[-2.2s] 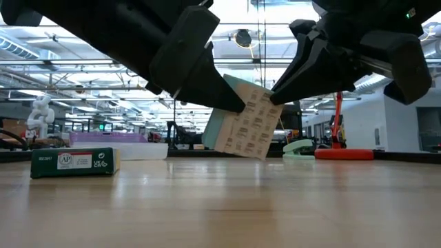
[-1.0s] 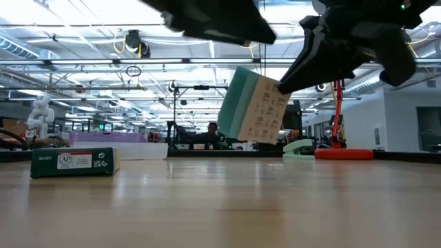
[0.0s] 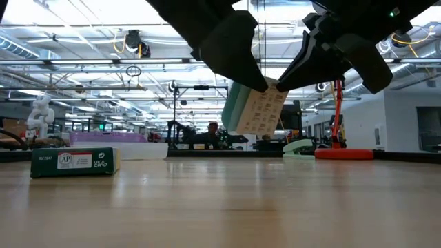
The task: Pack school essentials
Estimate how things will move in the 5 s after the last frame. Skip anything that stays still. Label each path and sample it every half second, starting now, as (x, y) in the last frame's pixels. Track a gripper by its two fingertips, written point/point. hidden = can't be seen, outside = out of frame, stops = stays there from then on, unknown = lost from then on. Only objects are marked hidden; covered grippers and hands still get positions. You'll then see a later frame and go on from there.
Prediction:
teal sticky note pad: (254, 103) (229, 105) (204, 107) (178, 108) (167, 103) (156, 105) (146, 127) (147, 131) (146, 141) (147, 146) (147, 147)
robot's left gripper: (258, 81)/(266, 87) (258, 85)/(259, 87) (249, 93)/(249, 94) (186, 95)/(186, 96) (162, 72)/(163, 72) (161, 100)/(161, 100) (149, 117)/(149, 118) (151, 122)/(151, 123) (149, 130)/(149, 132) (149, 130)/(149, 140) (148, 127)/(148, 141)
robot's right gripper: (284, 87)/(284, 87) (285, 88)/(285, 87) (286, 77)/(284, 70) (297, 53)/(295, 44) (298, 84)/(296, 71) (297, 85)/(296, 73) (295, 84)/(294, 73) (296, 85)/(295, 74) (298, 88)/(296, 77) stops

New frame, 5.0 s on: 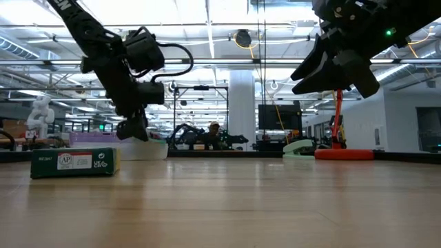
robot's left gripper: (148, 127)/(148, 141) (149, 125)/(150, 133) (148, 131)/(149, 132) (146, 138)/(146, 138) (144, 140)/(144, 140) (142, 142)/(142, 143) (143, 143)/(143, 143) (169, 121)/(169, 121) (171, 103)/(174, 100) (131, 110)/(144, 106) (107, 102)/(121, 97)
robot's right gripper: (298, 89)/(296, 77) (298, 89)/(296, 77) (298, 89)/(296, 77) (298, 89)/(296, 77) (298, 89)/(296, 77) (298, 90)/(296, 78) (298, 89)/(296, 78) (298, 90)/(296, 78) (294, 91)/(292, 81) (286, 84)/(283, 75) (269, 63)/(266, 55)

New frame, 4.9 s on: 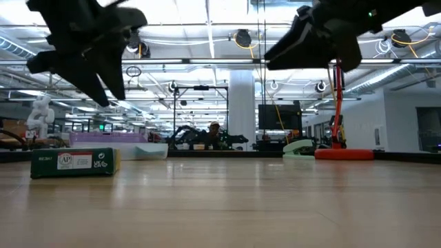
green and yellow crayon box: (75, 163) (75, 162) (75, 161) (68, 162) (68, 162) (68, 162) (67, 162) (85, 162) (116, 160) (134, 159) (134, 159)
robot's left gripper: (107, 107)/(122, 101) (83, 124)/(114, 116) (71, 154)/(124, 151) (59, 148)/(110, 148) (58, 124)/(94, 114) (20, 127)/(61, 113) (23, 148)/(74, 137) (55, 161)/(85, 160) (122, 147)/(148, 140) (112, 128)/(152, 119) (124, 152)/(165, 147)
robot's right gripper: (274, 68)/(271, 60) (261, 62)/(258, 58) (263, 66)/(260, 62) (266, 72)/(262, 67) (268, 74)/(264, 70) (276, 83)/(271, 79) stops

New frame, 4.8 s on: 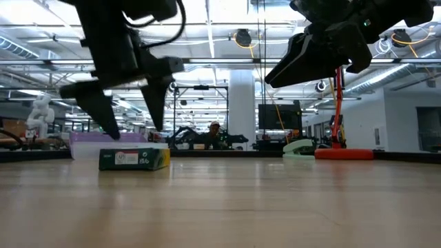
green and yellow crayon box: (134, 159) (134, 159) (133, 159) (132, 159) (122, 147) (125, 143) (127, 143) (127, 143) (129, 143) (126, 143) (122, 143)
robot's left gripper: (119, 138)/(160, 131) (125, 153)/(165, 149) (116, 138)/(156, 136) (119, 135)/(161, 131) (109, 158)/(155, 160) (110, 160)/(157, 162) (101, 136)/(147, 142) (112, 134)/(160, 137) (117, 135)/(155, 137) (114, 135)/(139, 137) (114, 136)/(131, 138)

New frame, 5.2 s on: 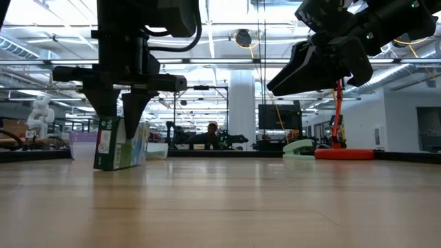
green and yellow crayon box: (122, 143) (128, 137) (129, 123) (130, 106) (114, 116) (101, 128) (103, 134) (92, 138) stops
robot's left gripper: (115, 136)/(130, 138) (118, 134)/(132, 136) (112, 96)/(123, 101) (123, 97)/(131, 103) (108, 107)/(112, 115) (99, 118)/(100, 127) (109, 117)/(110, 130) (101, 118)/(104, 134) (80, 105)/(93, 117) (91, 108)/(108, 112) (81, 117)/(99, 121)

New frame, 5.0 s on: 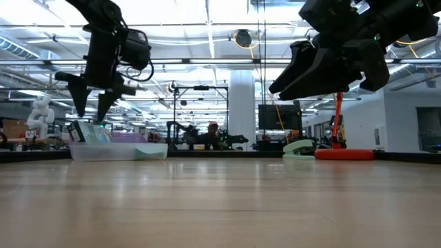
teal sticky note pad: (150, 152) (151, 152) (158, 153) stops
green and yellow crayon box: (92, 138) (94, 138) (104, 137) (114, 130) (114, 125) (124, 121) (120, 125) (115, 131) (113, 136) (110, 139) (107, 140)
clear pencil case with purple lid: (118, 147) (120, 147) (125, 147) stops
robot's left gripper: (81, 117)/(99, 121) (78, 130)/(95, 134) (93, 128)/(101, 130) (115, 117)/(115, 117) (113, 111)/(113, 111) (123, 102)/(123, 102) (118, 104)/(118, 104) (110, 113)/(110, 113) (112, 115)/(112, 115) (108, 125)/(108, 126) (107, 124)/(106, 131)
robot's right gripper: (285, 94)/(276, 89) (283, 92)/(274, 86) (281, 92)/(272, 86) (279, 93)/(272, 87) stops

